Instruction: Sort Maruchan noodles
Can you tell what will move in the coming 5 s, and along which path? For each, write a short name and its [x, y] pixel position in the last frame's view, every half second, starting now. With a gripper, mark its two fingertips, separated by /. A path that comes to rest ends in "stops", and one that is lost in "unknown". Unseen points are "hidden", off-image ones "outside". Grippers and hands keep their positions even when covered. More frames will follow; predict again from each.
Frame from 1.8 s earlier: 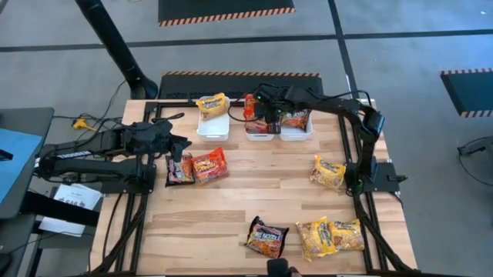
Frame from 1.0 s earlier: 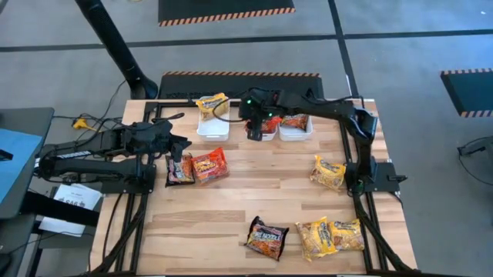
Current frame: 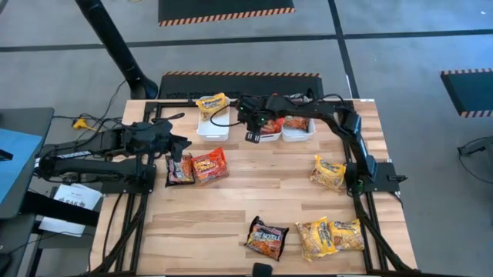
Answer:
robot's left gripper: [188, 139]/[191, 142] [188, 138]/[191, 141] [187, 138]/[191, 141] [188, 138]/[191, 141] [188, 138]/[191, 141] [187, 138]/[191, 141] [187, 138]/[191, 141] [186, 140]/[190, 144] [182, 140]/[186, 144] [179, 150]/[185, 152] [173, 165]/[180, 167]
robot's right gripper: [250, 129]/[252, 124] [250, 133]/[252, 128] [254, 128]/[255, 123] [268, 134]/[270, 130] [267, 134]/[270, 129] [263, 124]/[266, 120] [260, 125]/[263, 121] [262, 124]/[265, 120] [264, 126]/[267, 121] stops

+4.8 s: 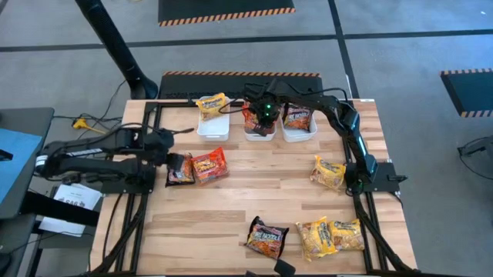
black noodle packet: [180, 170] [181, 170] [181, 170] [183, 170] [180, 171] [179, 178] [181, 188] [188, 192] [191, 198] [190, 205] [190, 211]
robot's left gripper: [173, 163]/[180, 165] [174, 167]/[182, 169] [176, 168]/[184, 171] [180, 169]/[187, 172] [178, 173]/[178, 173] [178, 174]/[178, 174] [180, 190]/[180, 190] [187, 196]/[187, 196] [184, 210]/[184, 210] [190, 221]/[190, 221] [196, 223]/[196, 223]
robot's right gripper: [267, 127]/[270, 123] [267, 127]/[270, 123] [266, 128]/[269, 124] [265, 131]/[268, 126] [265, 131]/[268, 126] [264, 135]/[266, 130] [263, 137]/[266, 132] [263, 140]/[265, 136] [265, 157]/[268, 154] [264, 189]/[268, 184] [253, 217]/[257, 212]

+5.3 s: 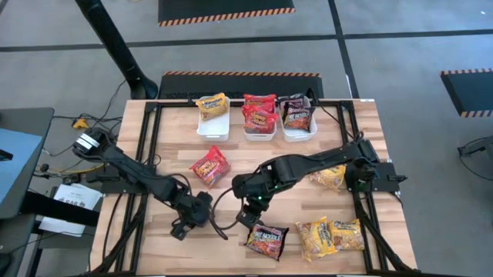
black noodle packet: [267, 239] [267, 239] [267, 239] [267, 239] [267, 239] [267, 239] [267, 239] [267, 239] [267, 239] [271, 226] [283, 187]
robot's left gripper: [202, 227]/[202, 227] [193, 216]/[193, 216] [190, 215]/[190, 215] [186, 211]/[186, 211] [186, 211]/[186, 211] [186, 211]/[186, 211] [186, 211]/[186, 211] [186, 211]/[186, 211] [187, 210]/[187, 210] [190, 205]/[190, 205] [199, 184]/[199, 184]
robot's right gripper: [246, 221]/[250, 216] [250, 226]/[253, 220] [271, 220]/[276, 208] [299, 218]/[303, 207] [303, 224]/[308, 215] [282, 224]/[287, 217] [272, 230]/[277, 222] [269, 237]/[273, 228] [271, 233]/[271, 233] [274, 224]/[274, 223] [287, 184]/[287, 184]

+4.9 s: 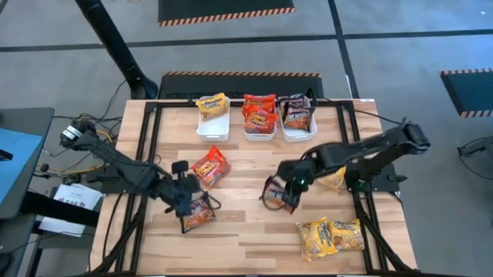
black noodle packet: [280, 195] [291, 152] [296, 127] [298, 114] [298, 117] [298, 120] stops
robot's left gripper: [197, 188]/[197, 188] [201, 167]/[201, 167] [201, 157]/[201, 157] [200, 153]/[200, 153] [200, 150]/[200, 150] [199, 150]/[199, 150] [199, 150]/[199, 150] [198, 151]/[198, 151] [197, 152]/[200, 156] [200, 173]/[202, 176] [195, 184]/[197, 187]
robot's right gripper: [285, 193]/[285, 193] [297, 150]/[297, 150] [304, 116]/[304, 116] [305, 106]/[305, 106] [305, 115]/[305, 114] [301, 117]/[302, 114] [299, 111]/[302, 104] [294, 108]/[298, 102] [304, 124]/[307, 116] [302, 131]/[305, 122] [301, 132]/[305, 123]

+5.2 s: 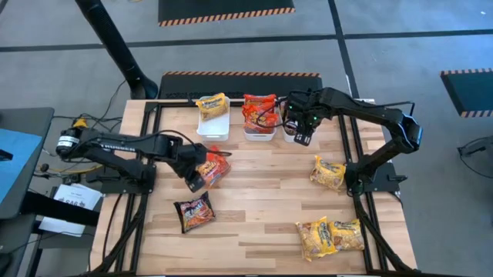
red noodle packet: [210, 167] [210, 167] [210, 167] [210, 167] [211, 167] [216, 169] [221, 174] [224, 179] [224, 182] [224, 185] [225, 187]
robot's left gripper: [196, 177]/[199, 180] [197, 156]/[200, 158] [201, 155]/[204, 157] [201, 159]/[204, 161] [204, 163]/[206, 165] [210, 168]/[211, 170] [218, 170]/[218, 170] [221, 175]/[221, 175] [221, 178]/[221, 178] stops
robot's right gripper: [301, 131]/[305, 123] [300, 131]/[303, 122] [299, 130]/[303, 122] [298, 130]/[302, 121] [298, 130]/[302, 121] [298, 130]/[302, 121] [293, 133]/[297, 125] [274, 146]/[273, 136] [264, 154]/[261, 143] [258, 173]/[253, 162] [245, 177]/[240, 167]

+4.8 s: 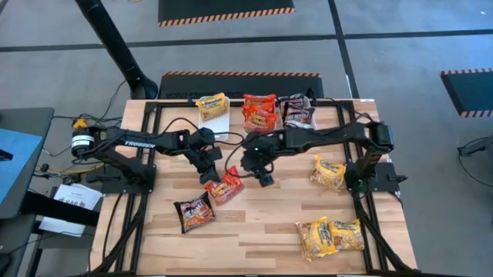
red noodle packet: [225, 186] [225, 188] [226, 190] [228, 190] [229, 190] [233, 189] [245, 175] [257, 137] [259, 119] stops
robot's left gripper: [221, 182]/[221, 182] [222, 184]/[222, 184] [224, 184]/[224, 184] [226, 183]/[226, 183] [227, 181]/[227, 181] [230, 178]/[230, 178] [239, 168]/[239, 168] [241, 149]/[241, 149] [240, 142]/[240, 142] stops
robot's right gripper: [247, 177]/[242, 166] [239, 176]/[234, 165] [236, 181]/[231, 170] [233, 184]/[228, 173] [239, 185]/[236, 177] [242, 184]/[242, 184] [257, 172]/[257, 172] [268, 135]/[268, 135] [273, 114]/[274, 114] [264, 118]/[264, 118] [268, 121]/[268, 120]

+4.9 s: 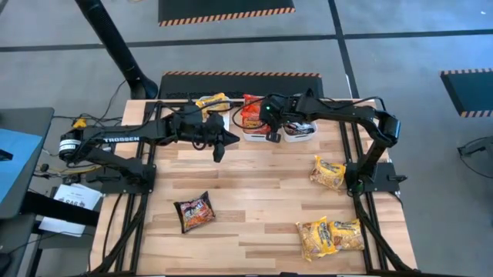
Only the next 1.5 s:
robot's right gripper: [268, 121]/[268, 120] [271, 124]/[273, 117] [264, 130]/[266, 123] [260, 136]/[262, 131]

